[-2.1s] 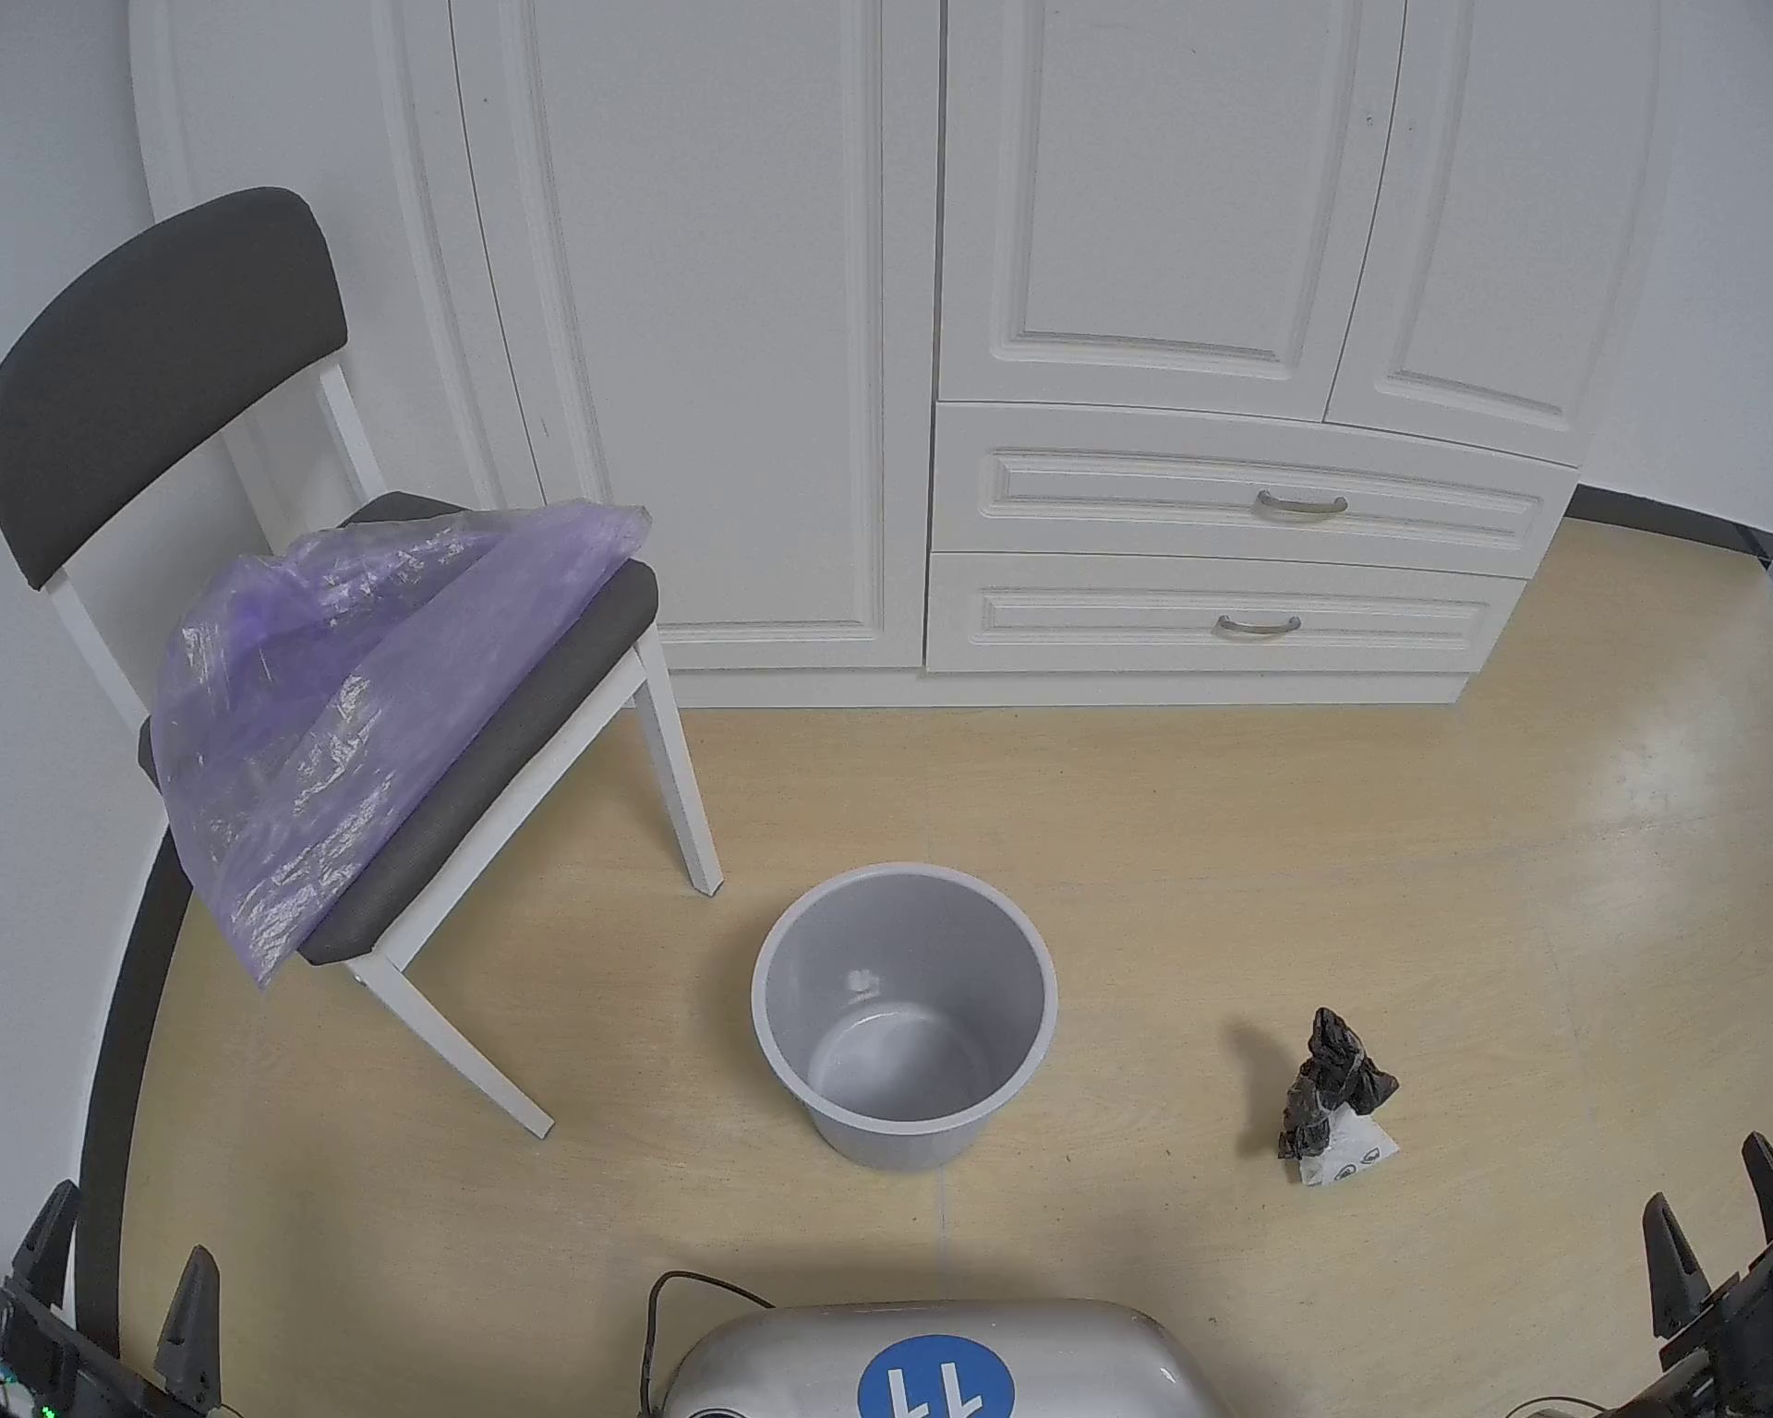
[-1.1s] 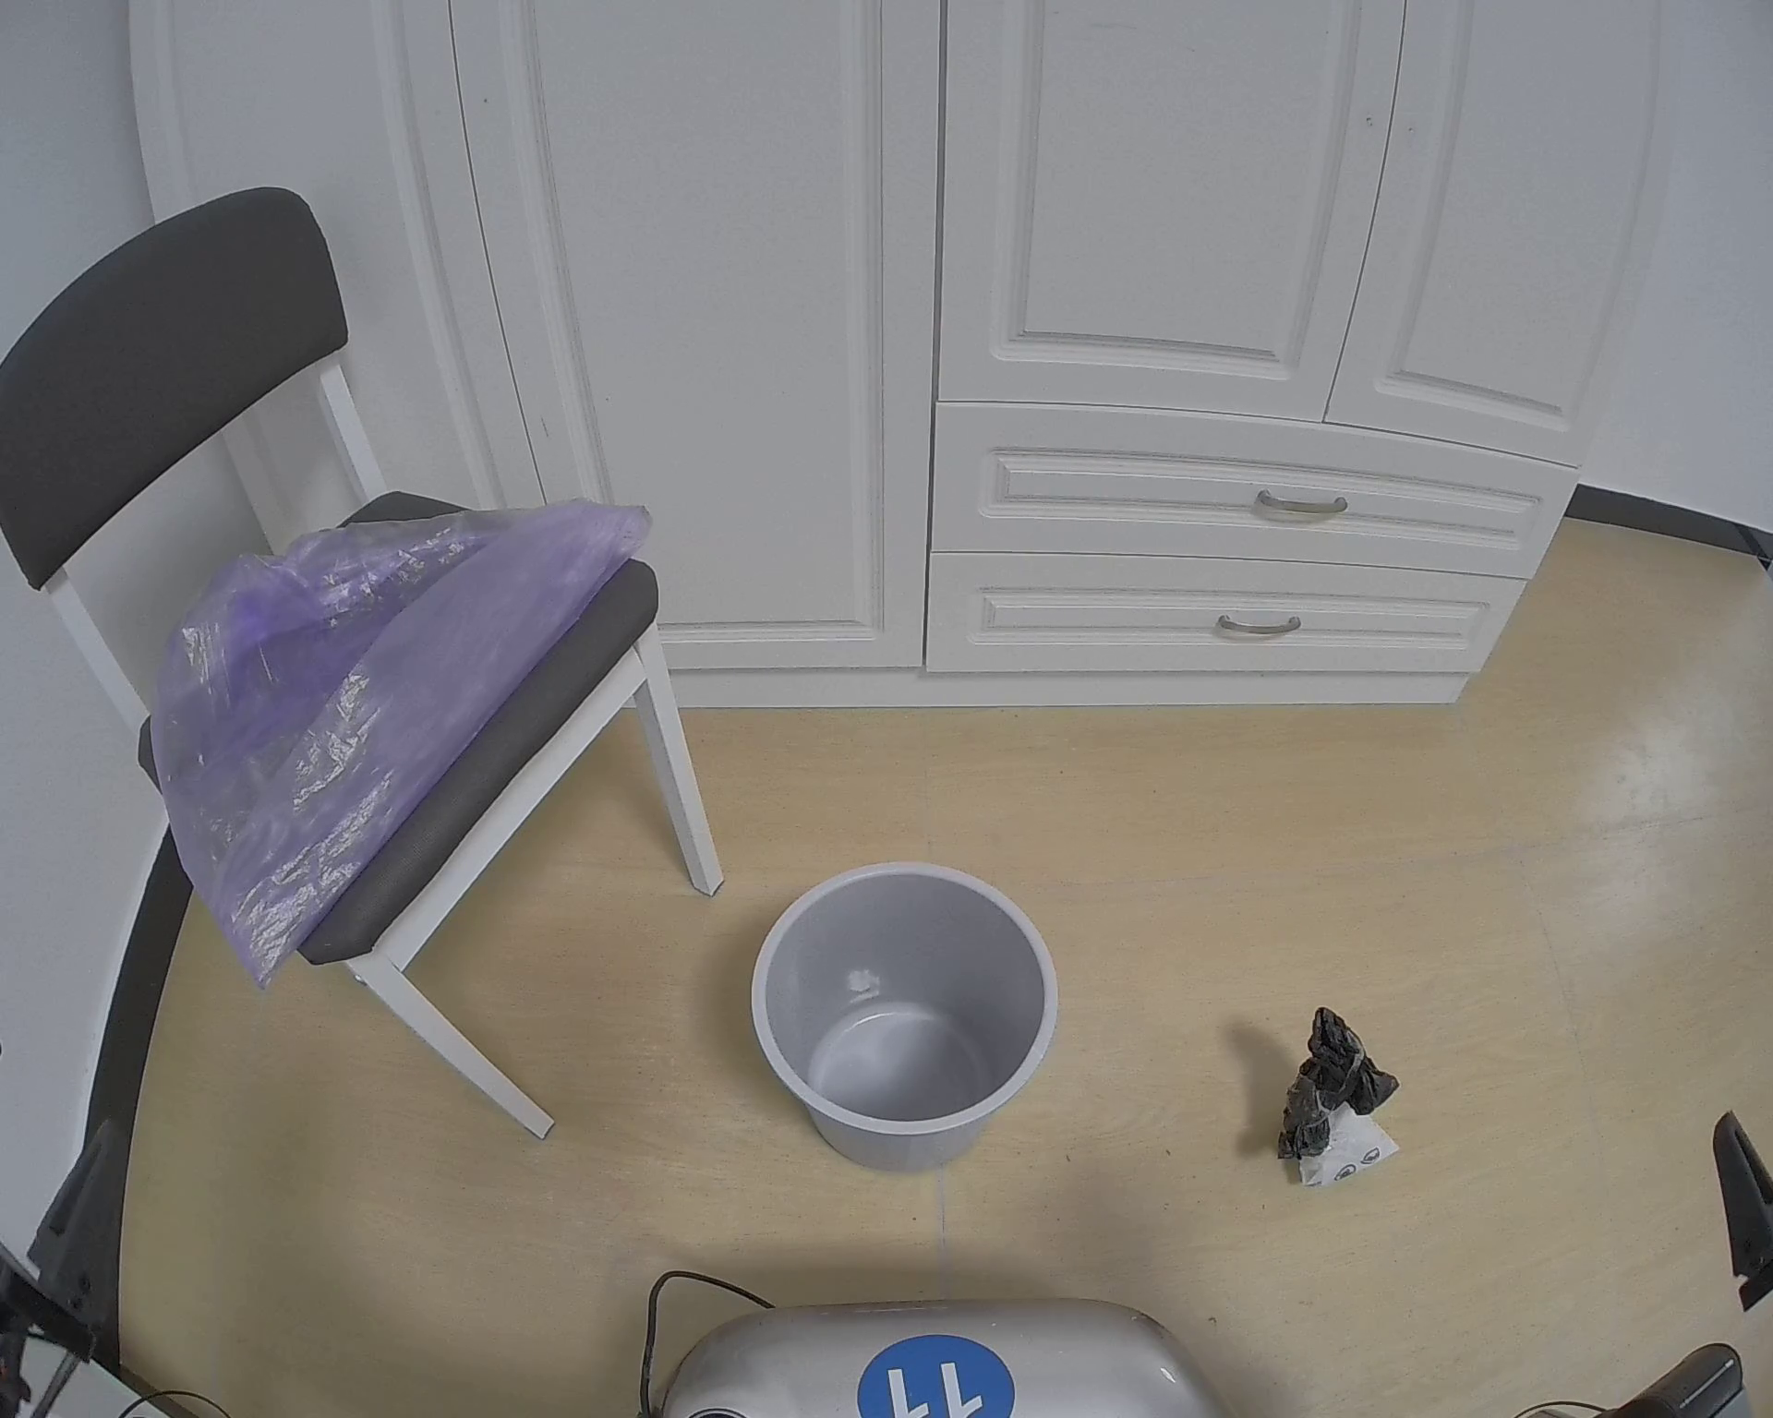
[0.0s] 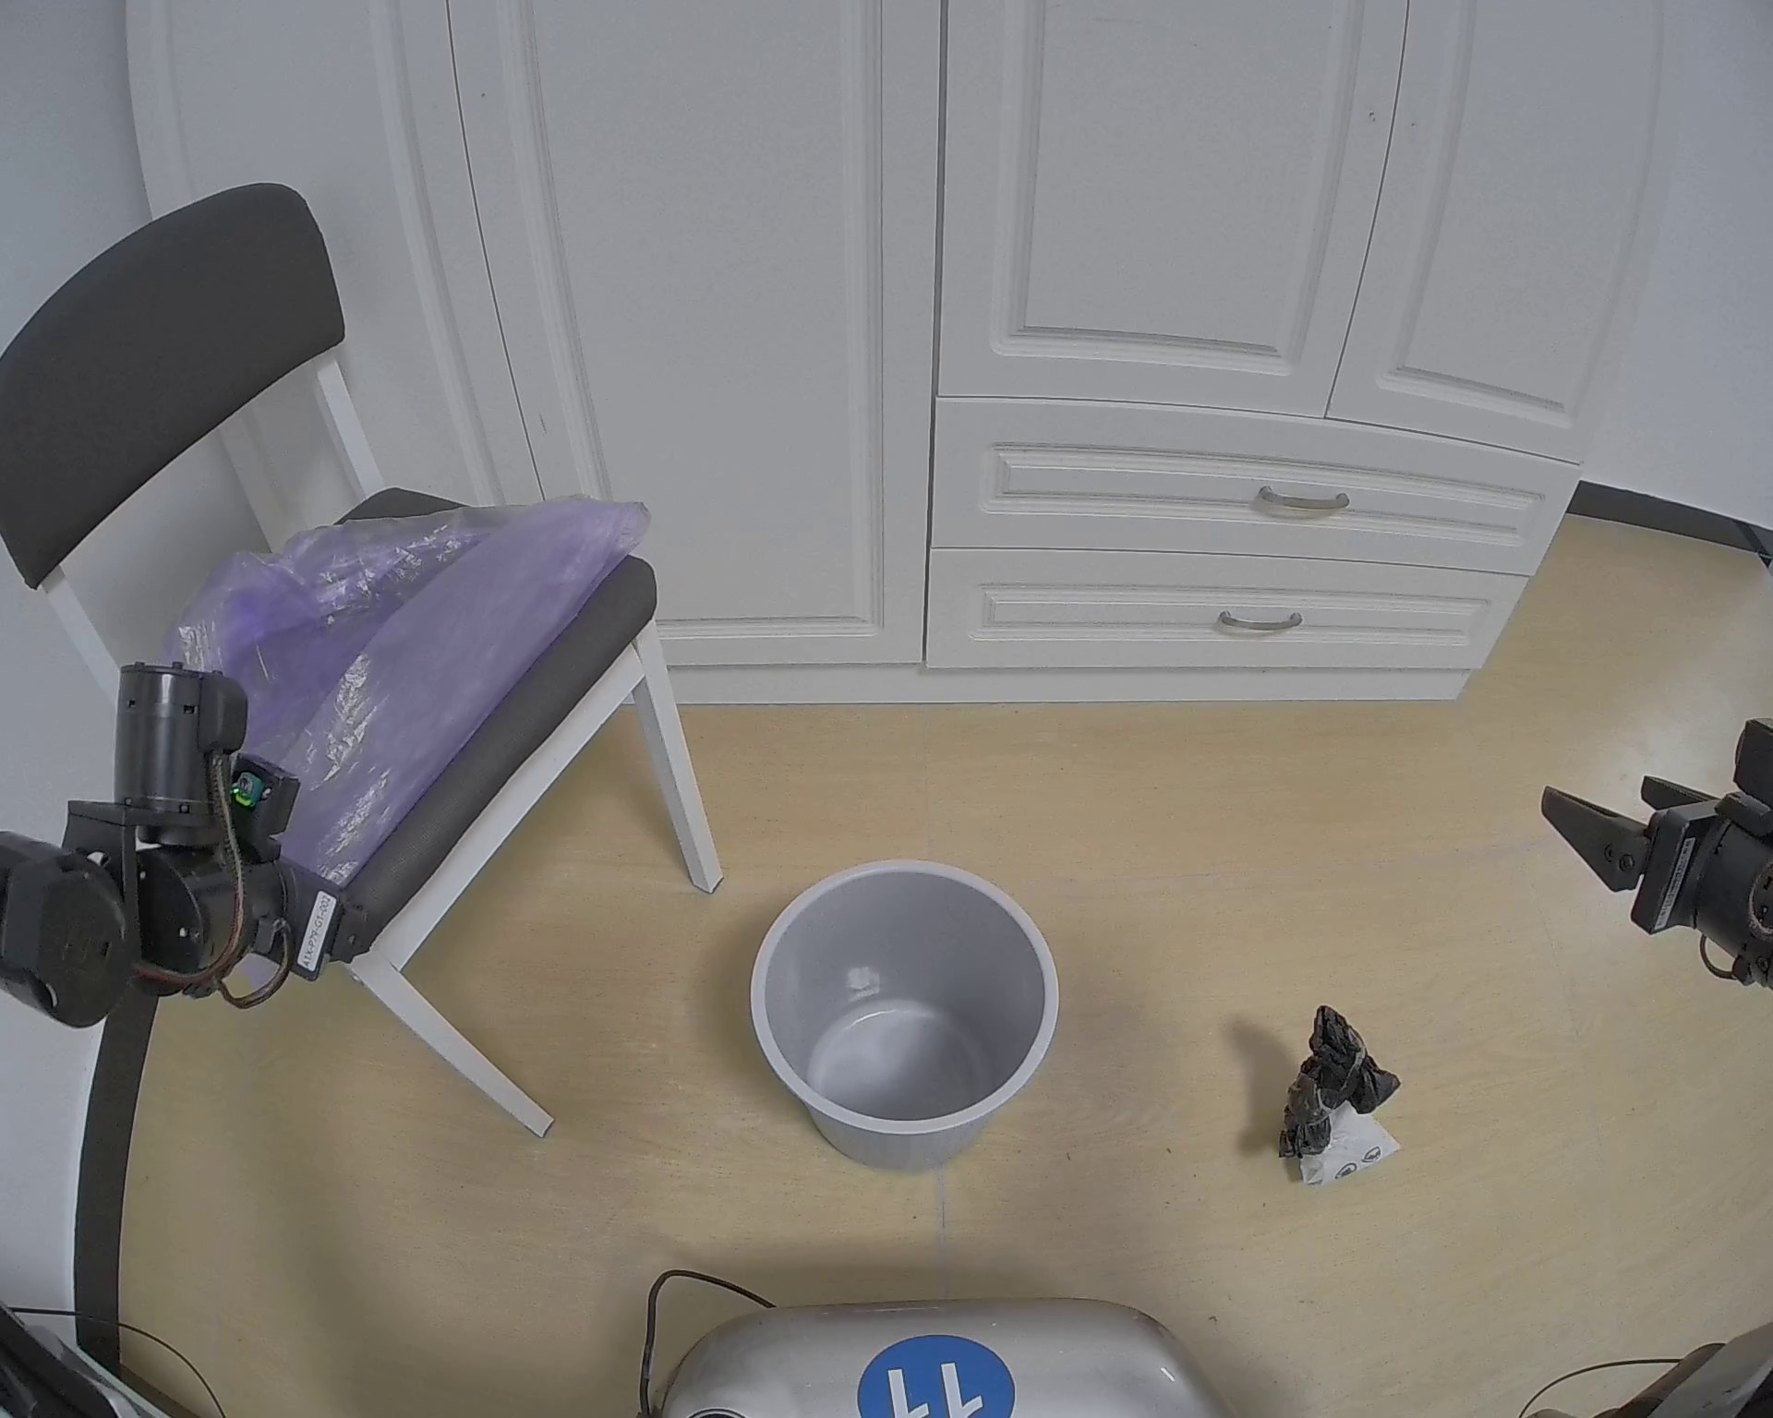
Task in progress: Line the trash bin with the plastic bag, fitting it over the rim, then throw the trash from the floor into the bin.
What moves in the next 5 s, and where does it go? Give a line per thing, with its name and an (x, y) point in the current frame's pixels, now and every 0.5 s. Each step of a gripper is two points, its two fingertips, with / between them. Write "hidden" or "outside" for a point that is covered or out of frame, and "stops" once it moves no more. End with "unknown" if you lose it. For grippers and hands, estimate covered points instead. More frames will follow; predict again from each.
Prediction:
robot's left gripper: (229, 842)/(355, 911) (221, 817)/(340, 887) (191, 816)/(310, 881) (178, 771)/(300, 834) (201, 765)/(326, 823) (212, 818)/(336, 882) (195, 805)/(320, 866) (195, 759)/(320, 816) (214, 734)/(337, 788) (203, 754)/(324, 812) (253, 798)/(262, 803)
robot's right gripper: (1548, 802)/(1642, 791) (1550, 796)/(1644, 788) (1565, 781)/(1656, 775) (1566, 780)/(1657, 774) (1570, 774)/(1660, 768) (1577, 765)/(1667, 760) (1585, 755)/(1673, 751) (1583, 756)/(1670, 750) (1586, 745)/(1670, 742) stops

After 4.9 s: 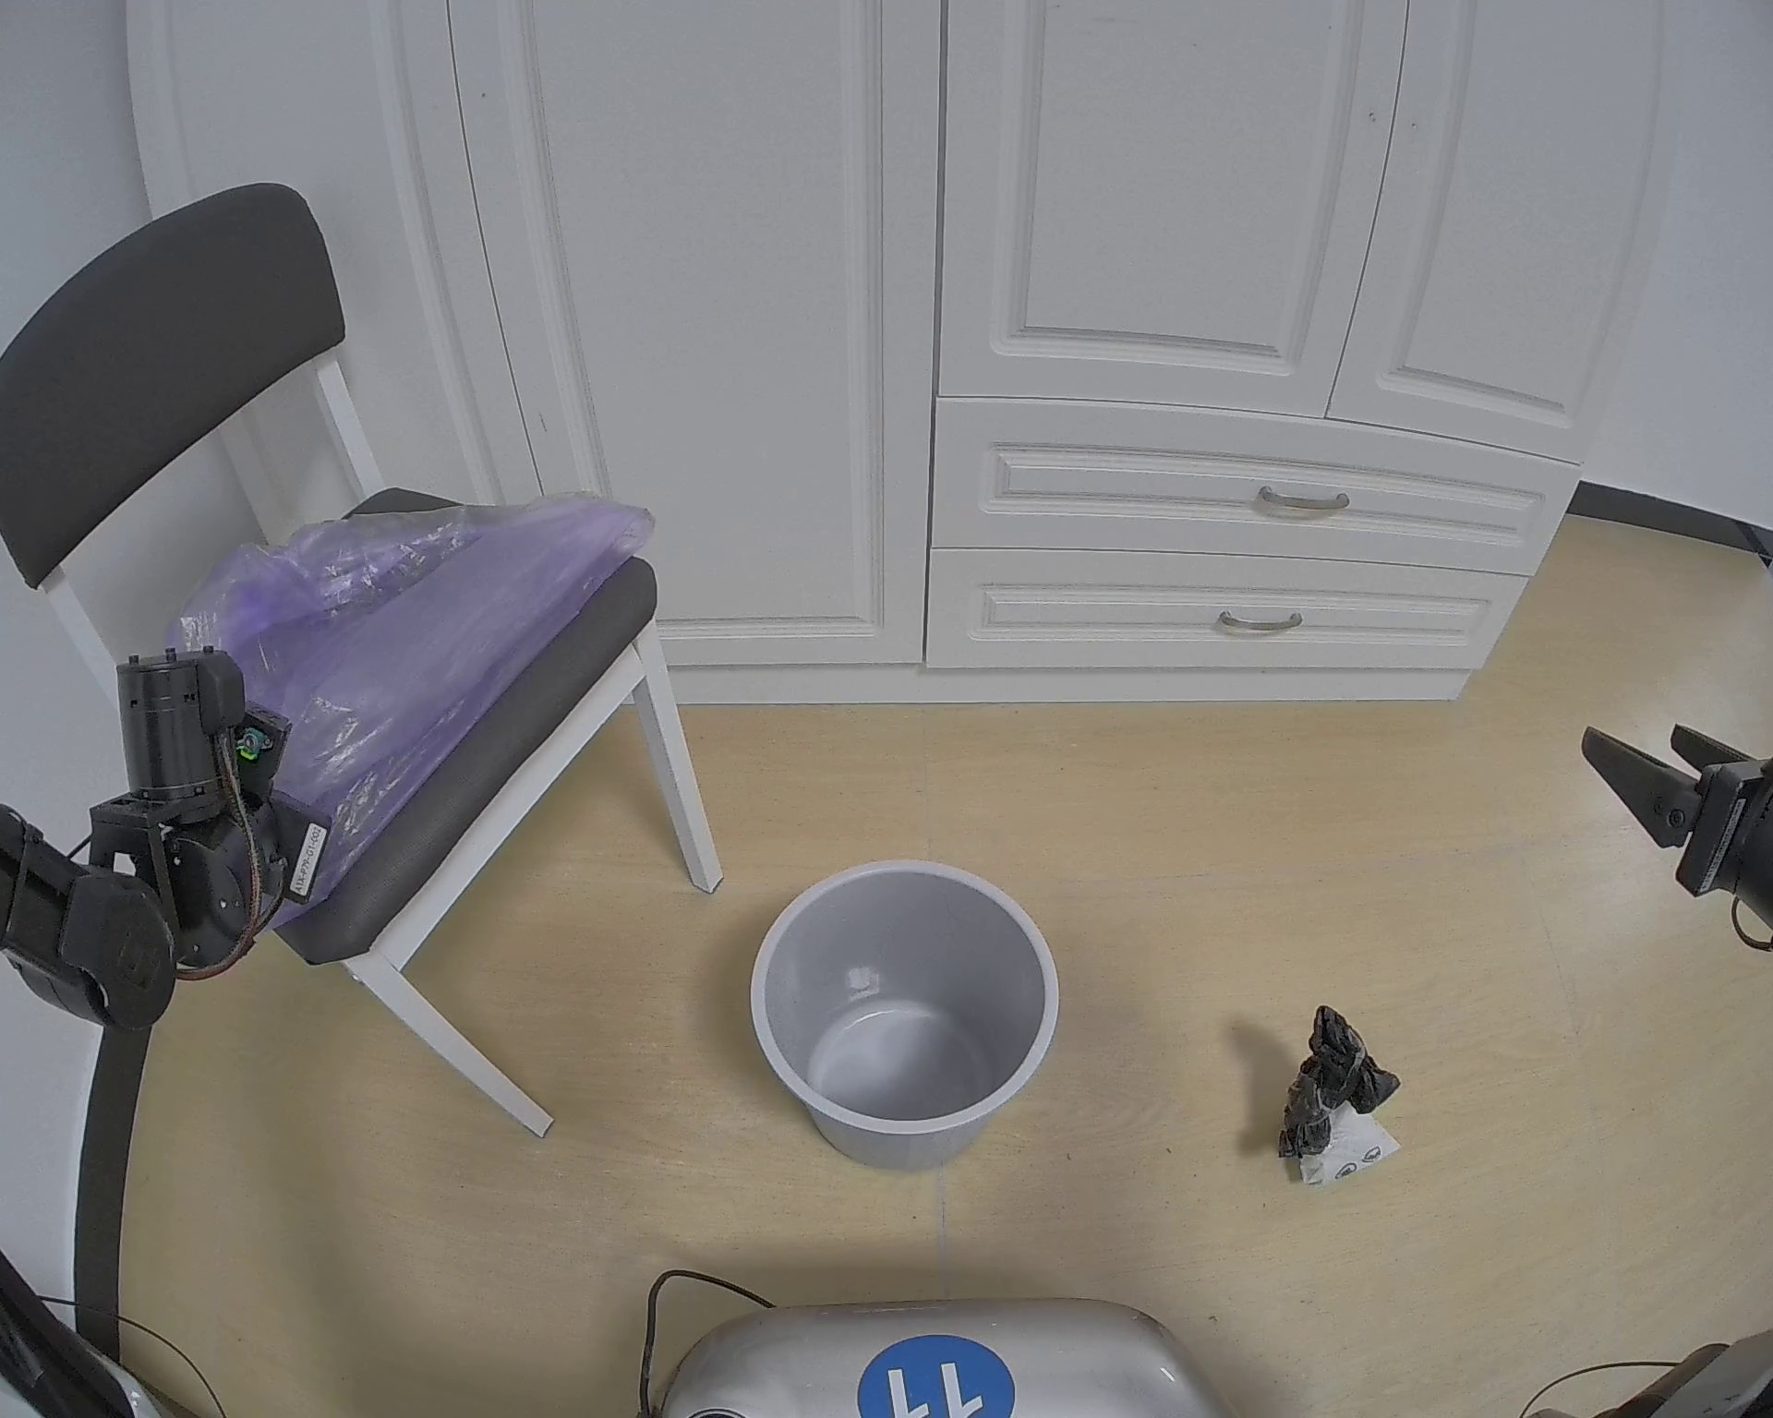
purple plastic bag: (377, 687) (374, 692) (441, 704) (538, 732) (642, 764) (718, 818) (713, 951) (765, 1035) (772, 1065) (726, 1095) (717, 1129)
robot's left gripper: (241, 780)/(277, 798) (278, 800)/(285, 803) (441, 721)/(449, 721) (589, 582)/(599, 582) (636, 522)/(646, 522) (596, 576)/(606, 580) (611, 704)/(619, 713) (611, 795)/(617, 808) (456, 751)/(459, 767) (372, 943)/(370, 970) (367, 1001)/(365, 1031)
robot's right gripper: (1589, 742)/(1673, 739) (1602, 722)/(1678, 730) (1582, 741)/(1665, 751) (1399, 732)/(1508, 723) (1224, 831)/(1352, 807) (1164, 792)/(1282, 811) (1124, 844)/(1226, 866) (1029, 996)/(1139, 997) (1088, 957)/(1194, 959) (1131, 919)/(1233, 923) (1112, 944)/(1217, 935)

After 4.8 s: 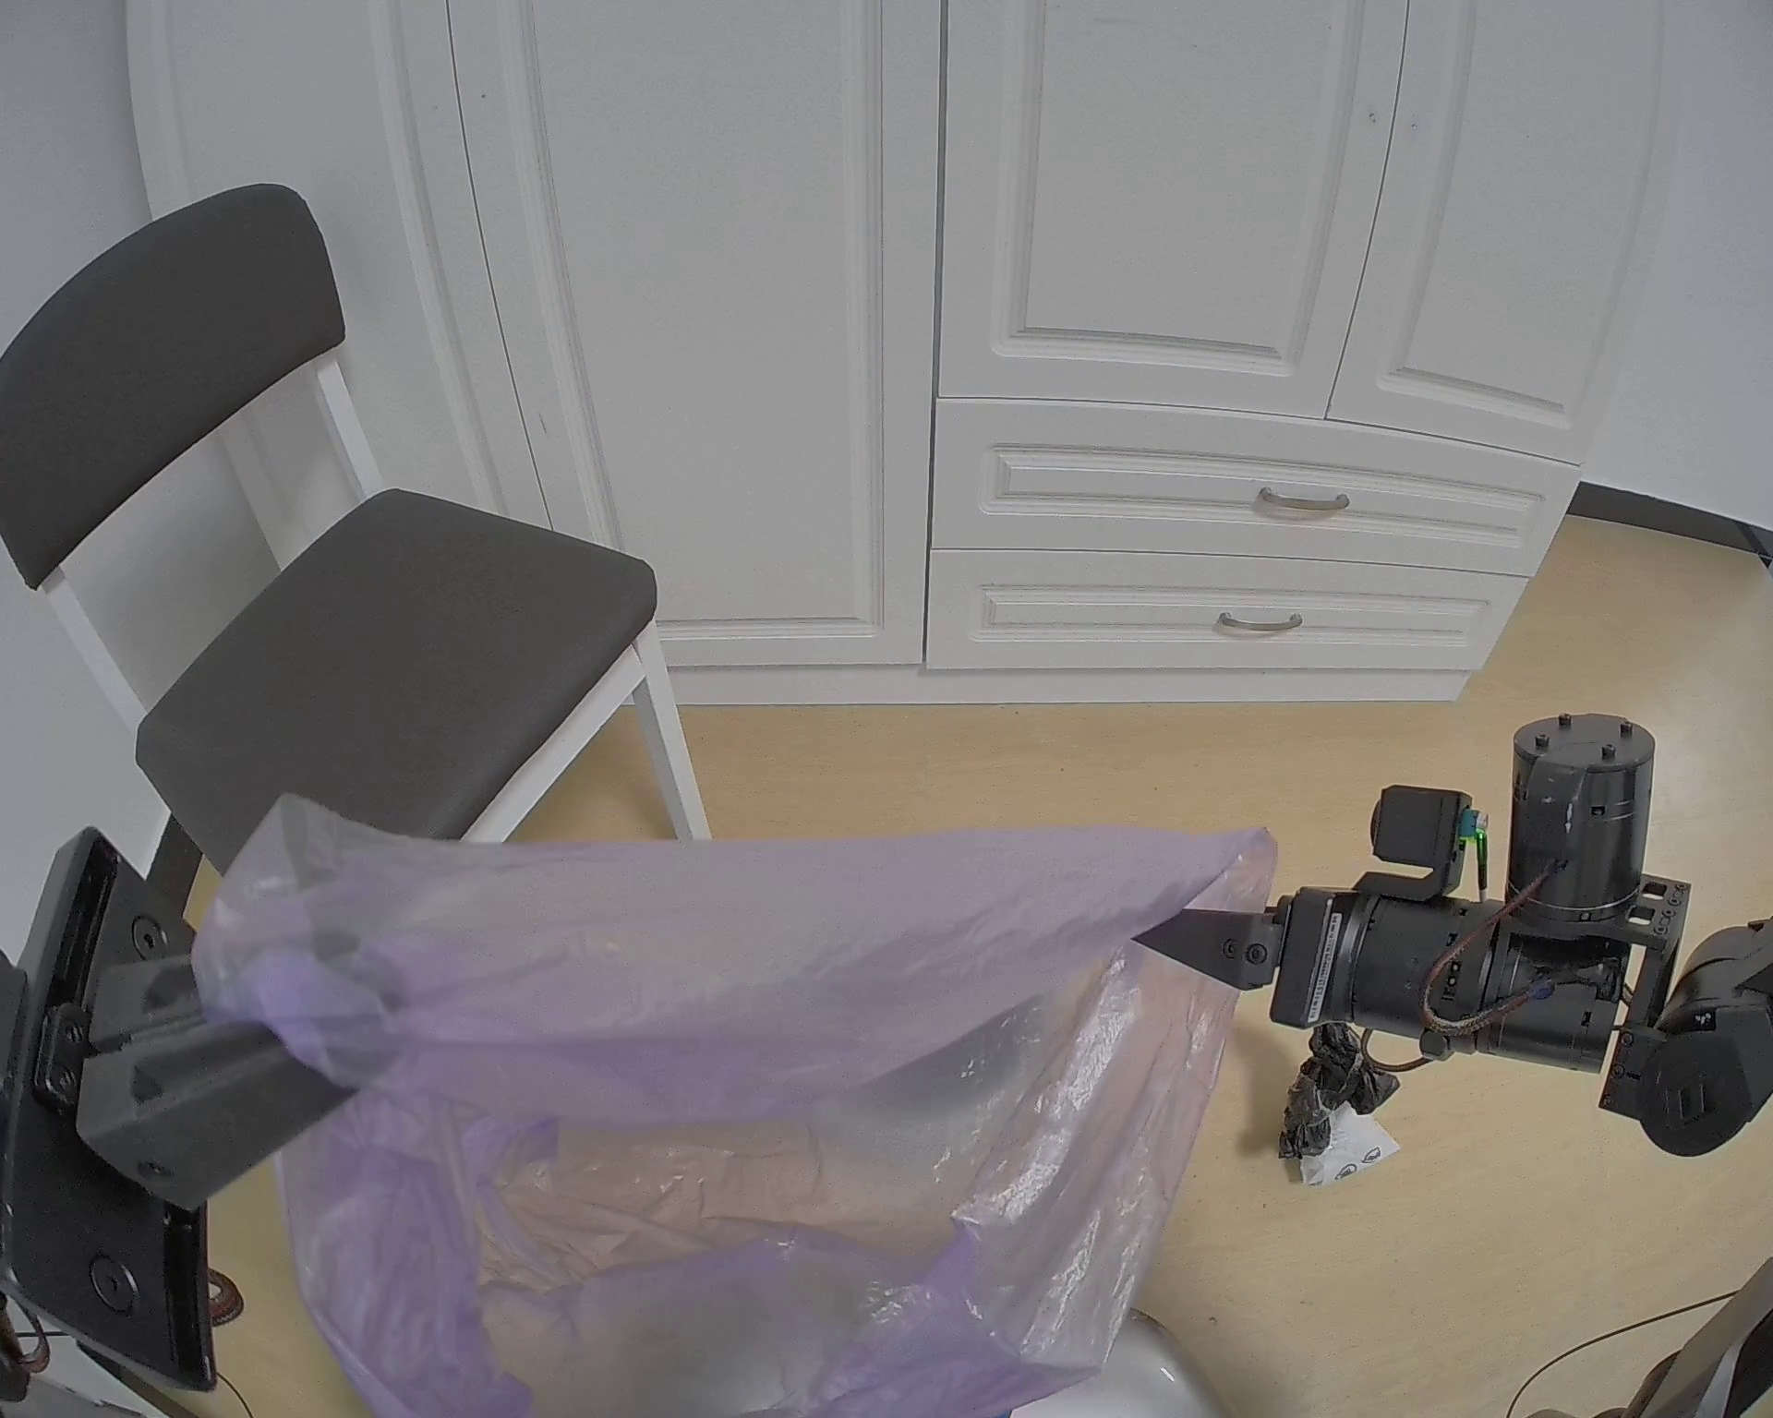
purple plastic bag: (715, 1124) (720, 1136) (840, 1059) (960, 982) (960, 941) (931, 909) (924, 993) (934, 1003) (962, 986) (969, 968) (939, 950)
robot's left gripper: (365, 980)/(364, 1009) (363, 1005)/(362, 1035) (383, 982)/(381, 1011) (633, 878)/(639, 891) (636, 793)/(645, 796) (585, 760)/(593, 761) (572, 826)/(580, 828) (601, 794)/(609, 796) (678, 775)/(686, 779) (809, 825)/(816, 828) (836, 743)/(843, 743)
robot's right gripper: (1127, 922)/(1230, 919) (1101, 982)/(1208, 959) (1164, 960)/(1169, 958) (1287, 746)/(1292, 748) (1282, 644)/(1288, 647) (1286, 783)/(1294, 782) (1321, 945)/(1328, 942) (1316, 928)/(1324, 925) (1282, 860)/(1290, 857) (1149, 925)/(1156, 921) (997, 824)/(1004, 825)

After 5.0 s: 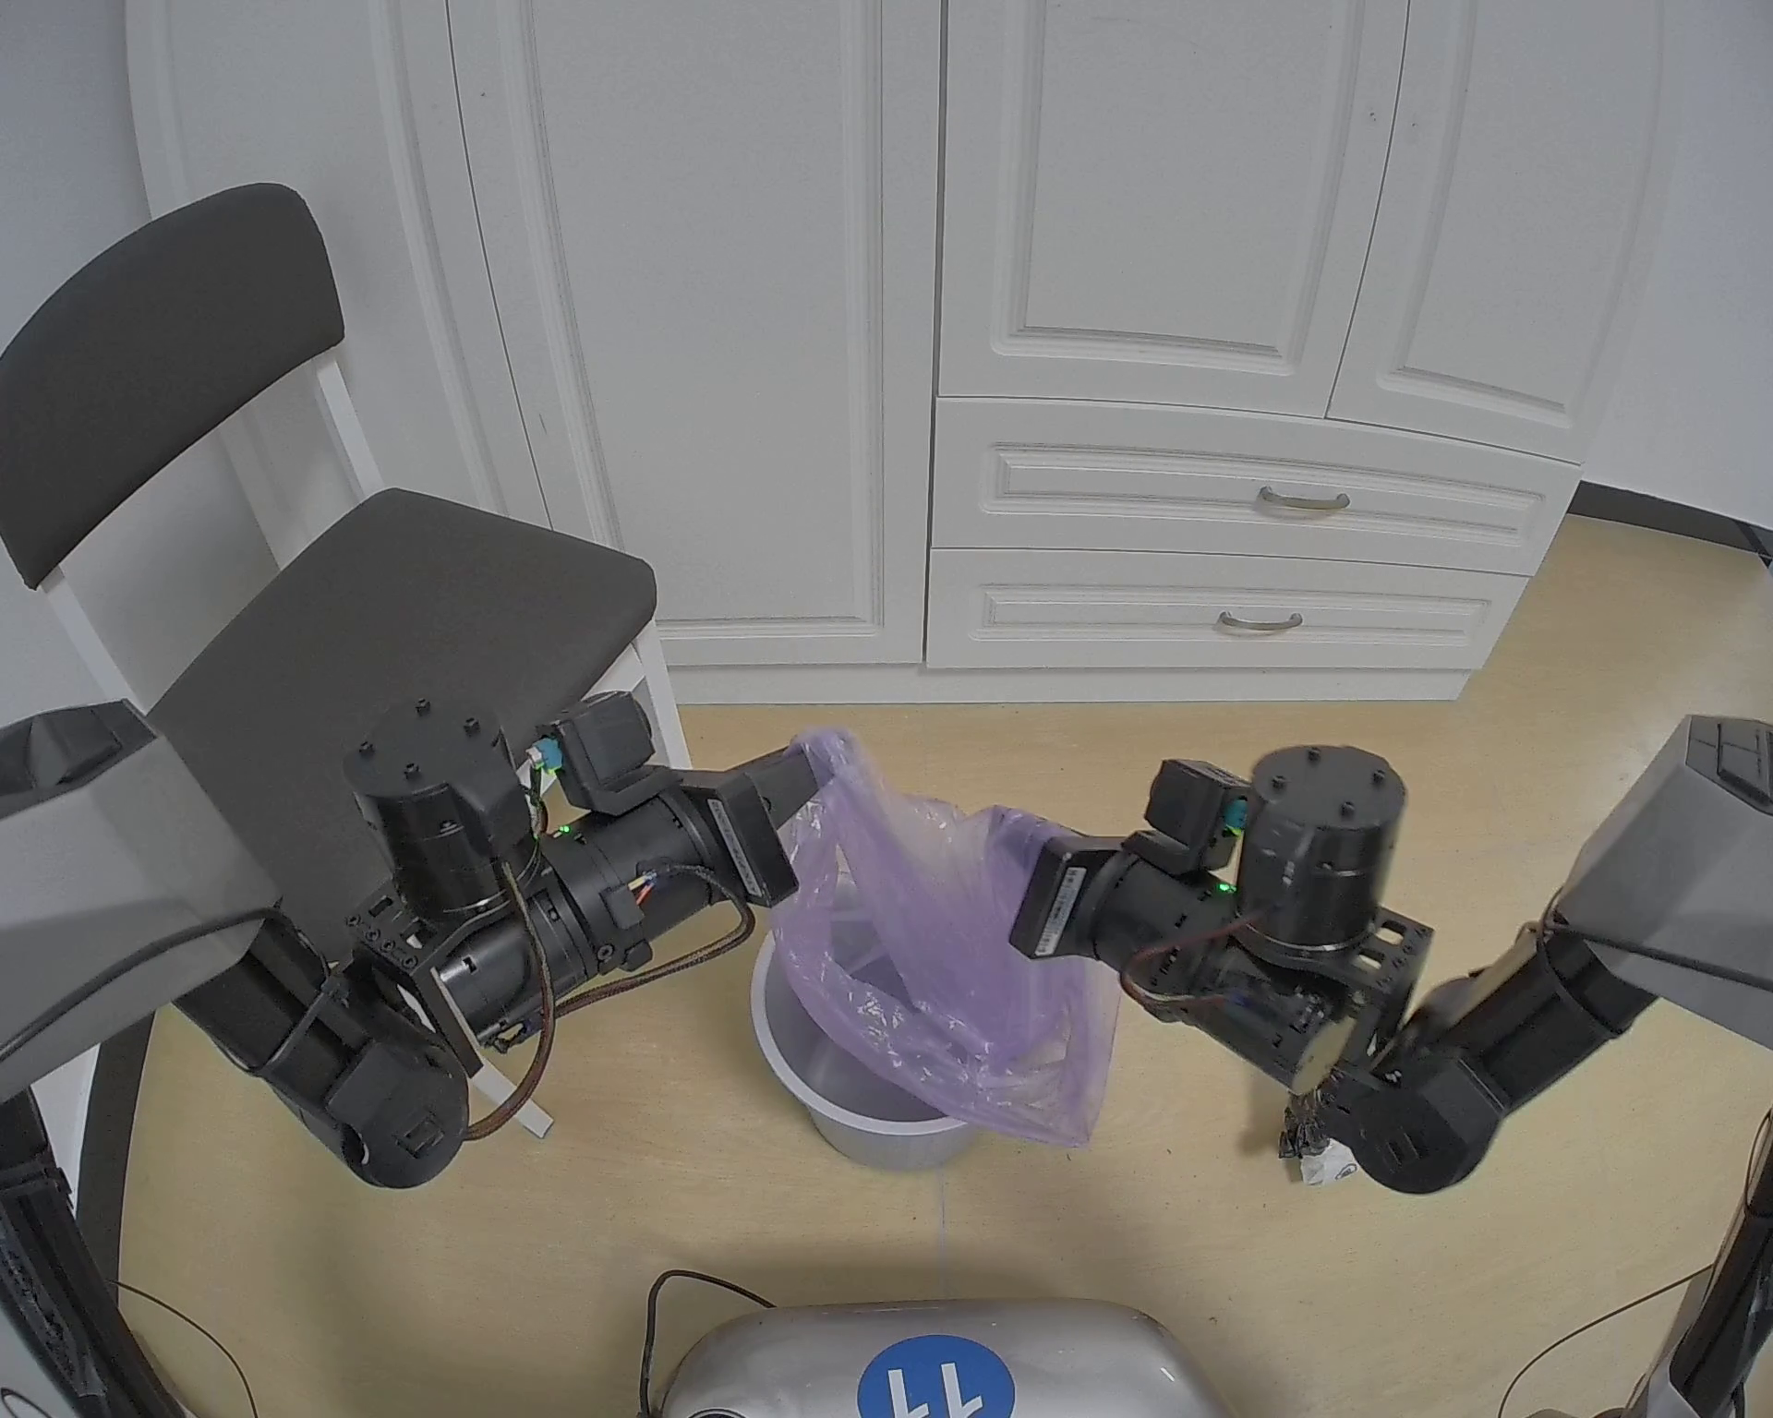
purple plastic bag: (939, 950) (913, 987) (895, 1017) (921, 1000) (951, 975) (967, 975) (978, 978) (964, 996) (952, 1002) (941, 1004) (936, 999)
robot's left gripper: (836, 743)/(843, 743) (846, 802)/(852, 801) (858, 824)/(864, 823) (925, 842)/(930, 840) (939, 783)/(943, 781) (906, 818)/(909, 815) (915, 813)/(918, 811) (970, 815)/(973, 814) (1009, 826)/(1011, 826) (946, 824)/(948, 822) (889, 824)/(890, 823)
robot's right gripper: (997, 824)/(1004, 825) (935, 876)/(942, 877) (929, 945)/(935, 946) (1026, 893)/(1032, 895) (1095, 846)/(1100, 848) (1116, 819)/(1121, 821) (1125, 795)/(1130, 796) (1038, 868)/(1044, 870) (1022, 921)/(1027, 922) (1027, 920)/(1033, 920) (1021, 876)/(1027, 878)

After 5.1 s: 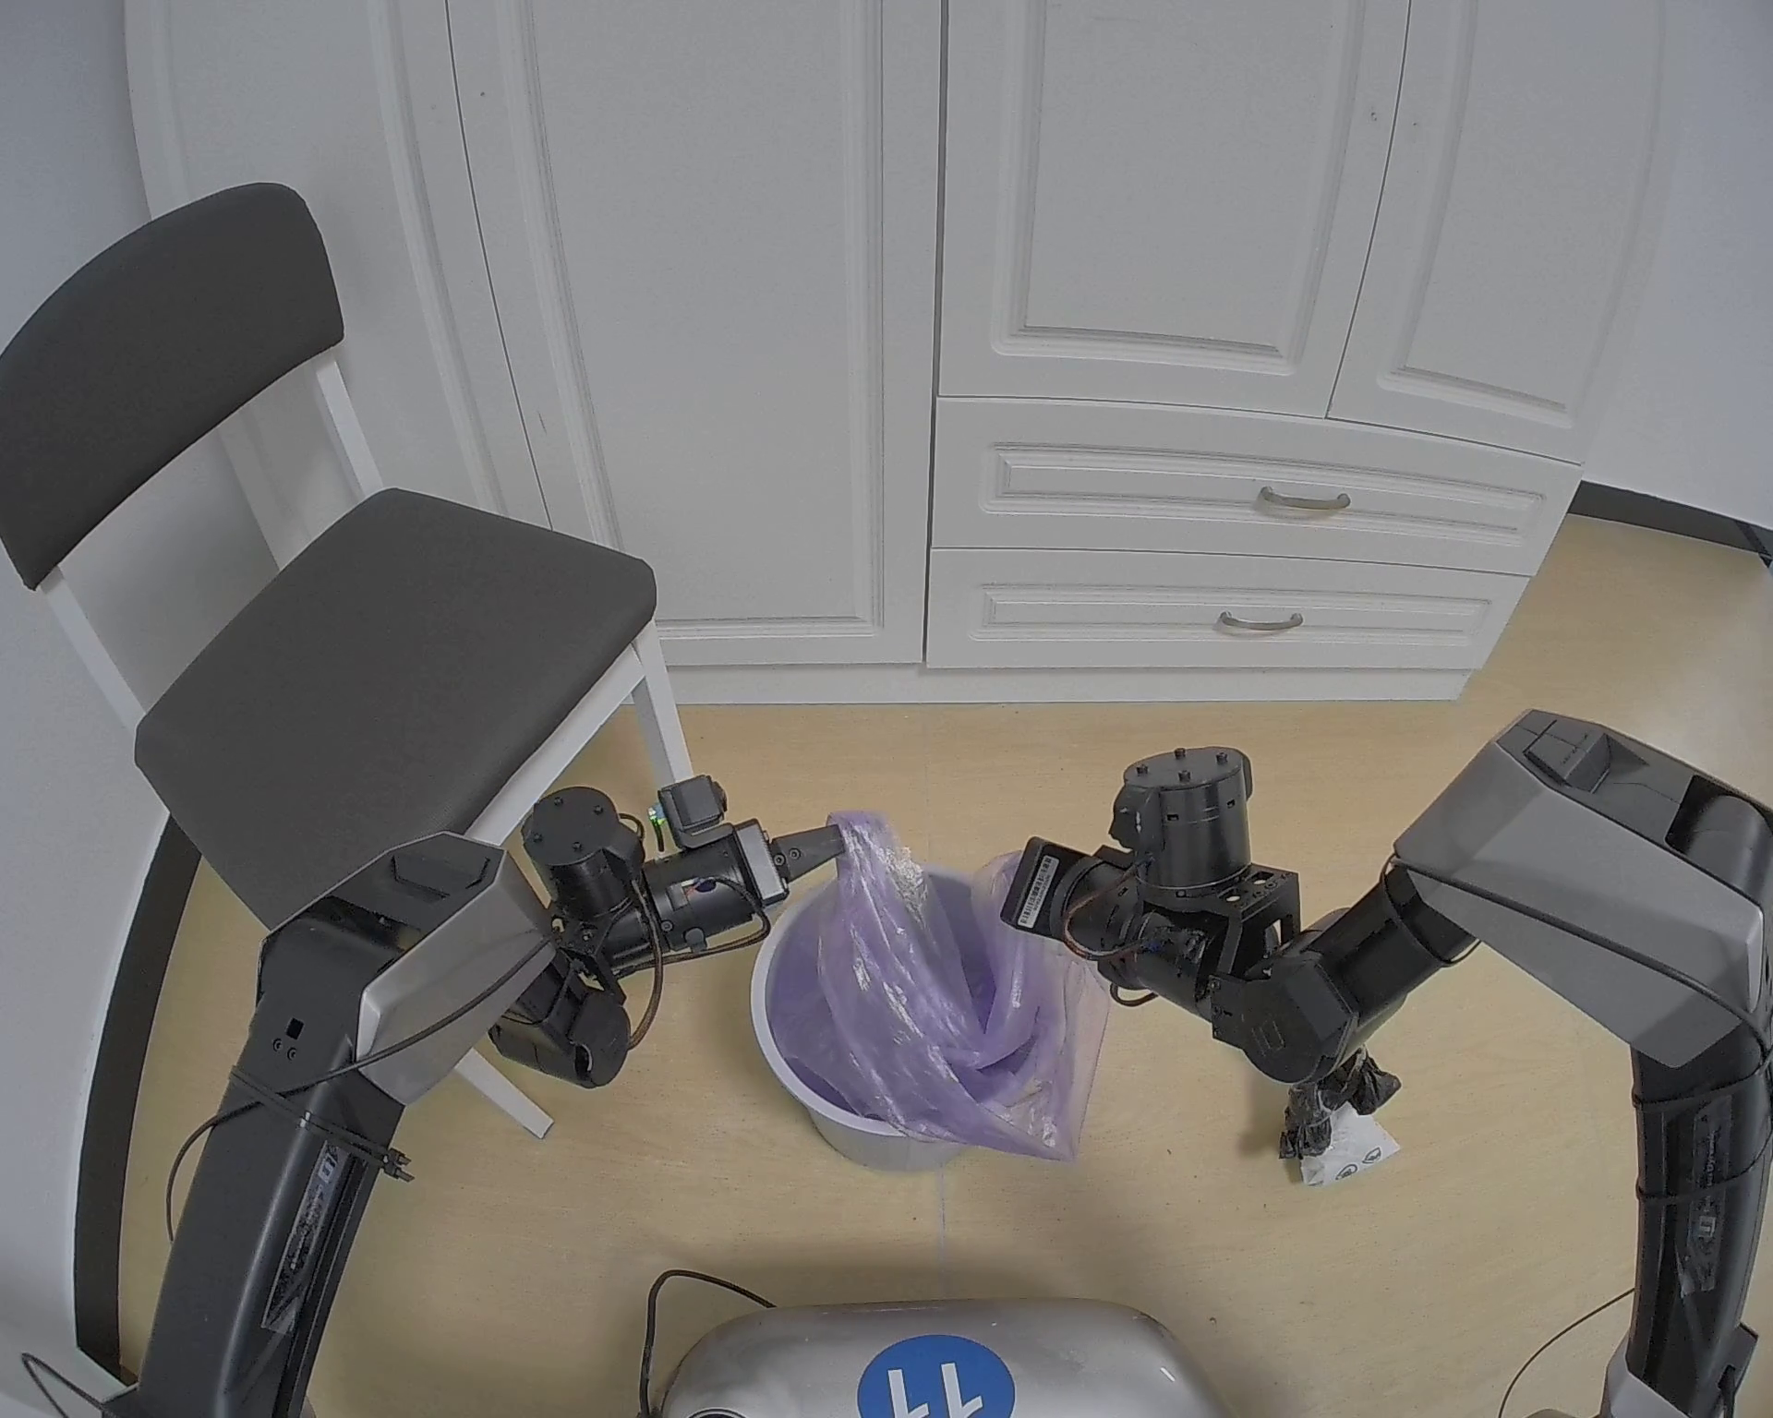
purple plastic bag: (936, 997) (936, 994) (922, 983) (916, 980) (916, 980) (919, 990) (886, 1022) (909, 1026) (919, 1043) (916, 1052) (914, 1062)
robot's left gripper: (874, 823)/(875, 822) (832, 814)/(834, 814) (801, 781)/(805, 782) (742, 777)/(748, 778) (751, 862)/(758, 863) (695, 871)/(701, 872) (671, 896)/(677, 898) (688, 915)/(694, 916) (683, 957)/(689, 959) (641, 952)/(647, 954) (617, 1003)/(622, 1006)
robot's right gripper: (1020, 869)/(1026, 871) (1023, 866)/(1028, 868) (1021, 867)/(1027, 869) (1025, 850)/(1031, 852) (1042, 822)/(1048, 824) (1091, 823)/(1096, 825) (996, 929)/(1002, 931) (1082, 896)/(1088, 898) (1166, 985)/(1172, 984) (1231, 997)/(1236, 994) (1255, 1023)/(1260, 1020)

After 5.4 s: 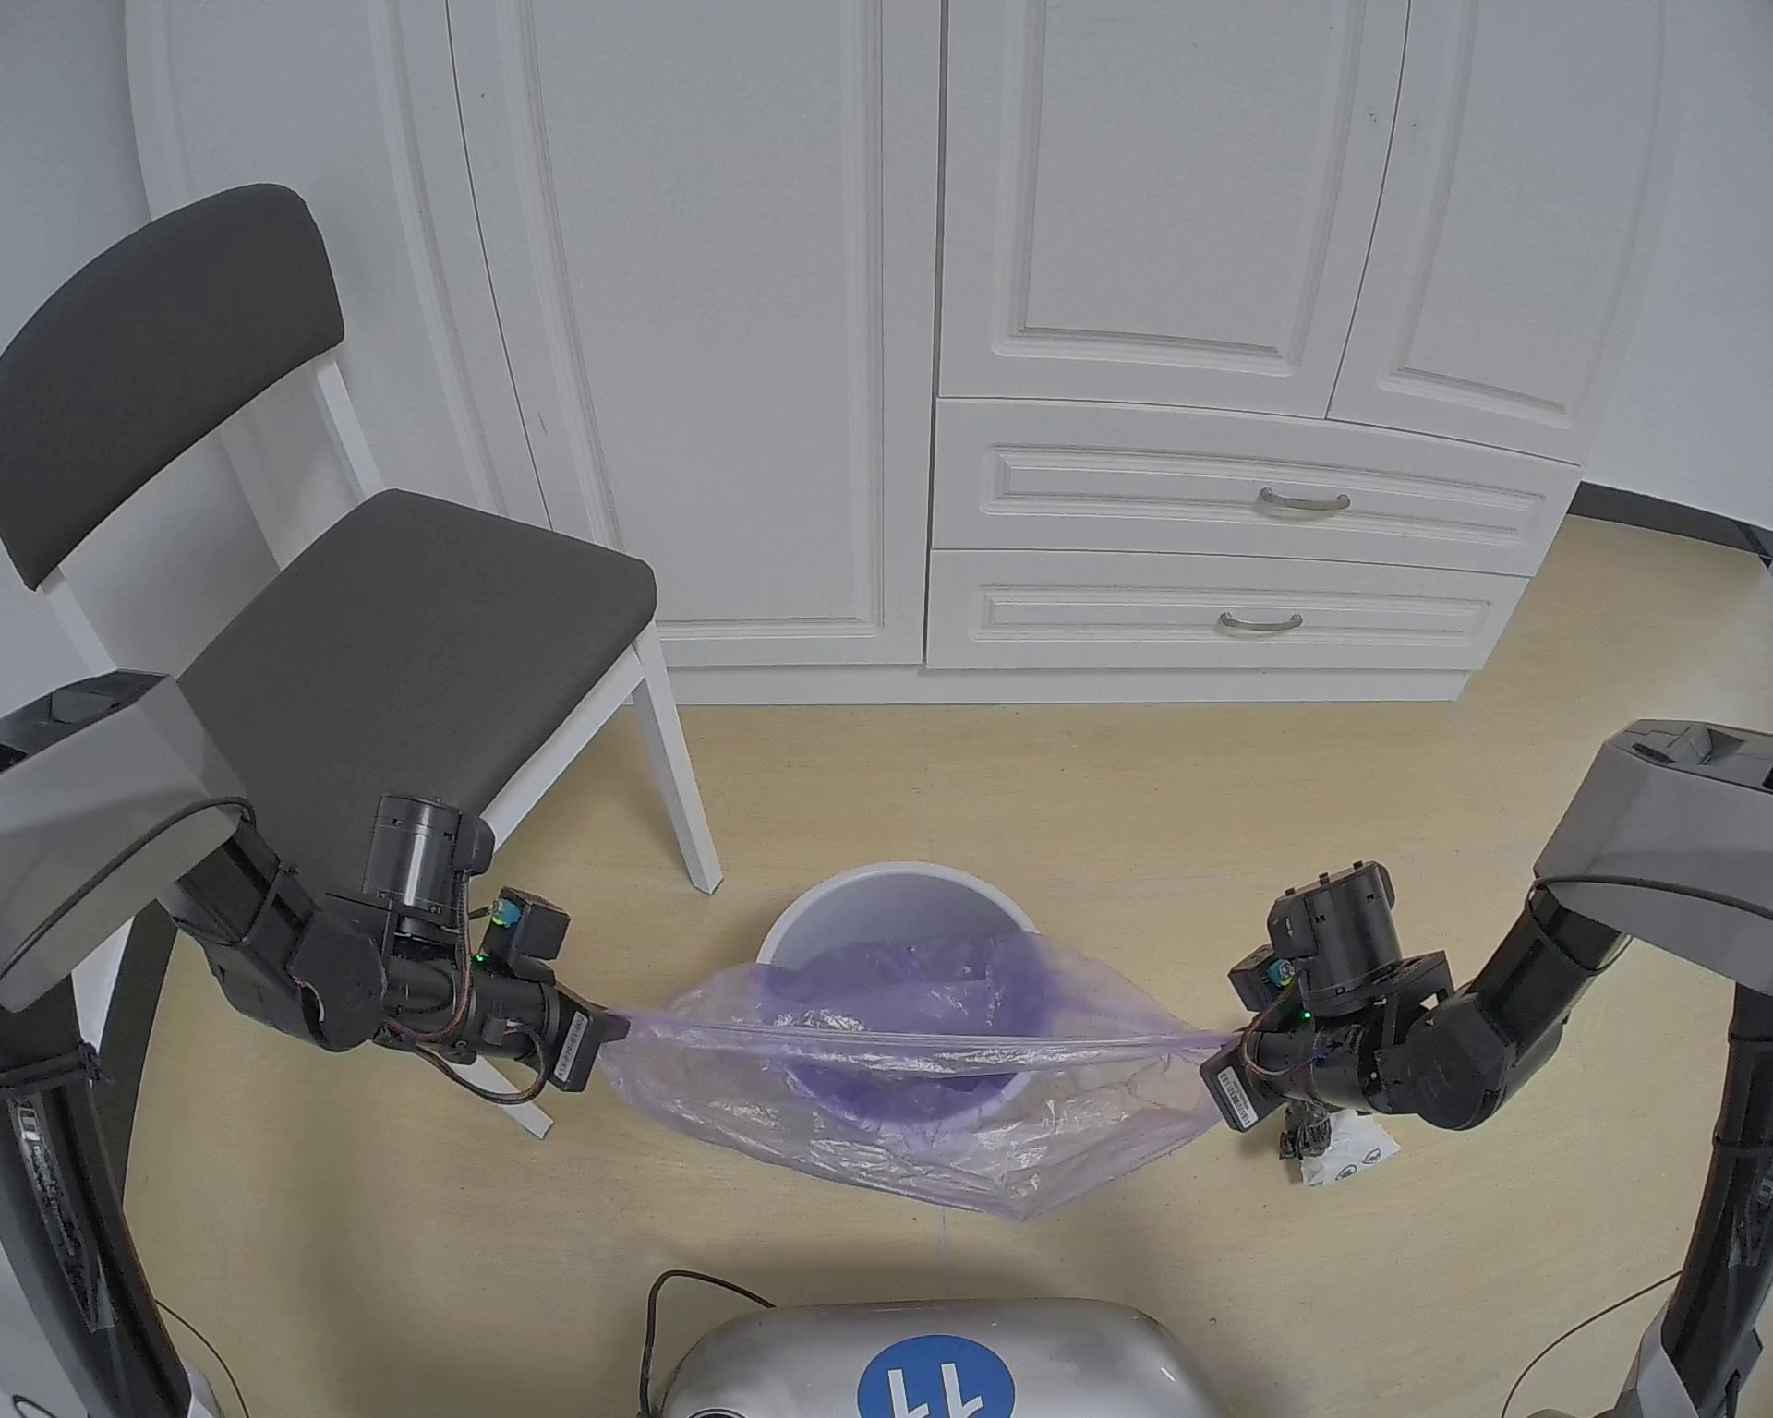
robot's left gripper: (612, 1021)/(617, 1025) (655, 996)/(660, 998) (661, 996)/(666, 998) (653, 991)/(659, 992) (655, 975)/(660, 977) (647, 975)/(652, 976) (654, 958)/(659, 959) (664, 946)/(670, 948) (665, 954)/(670, 955) (670, 963)/(676, 964) (674, 967)/(680, 969)
robot's right gripper: (1240, 1045)/(1245, 1041) (1164, 1011)/(1170, 1008) (1160, 1016)/(1165, 1014) (1131, 1071)/(1228, 1022) (1130, 1082)/(1205, 1005) (1194, 1082)/(1231, 1031) (1154, 1019)/(1229, 972) (988, 1027)/(1108, 958) (907, 1067)/(1006, 970) (915, 1051)/(1002, 968) (974, 941)/(979, 937)

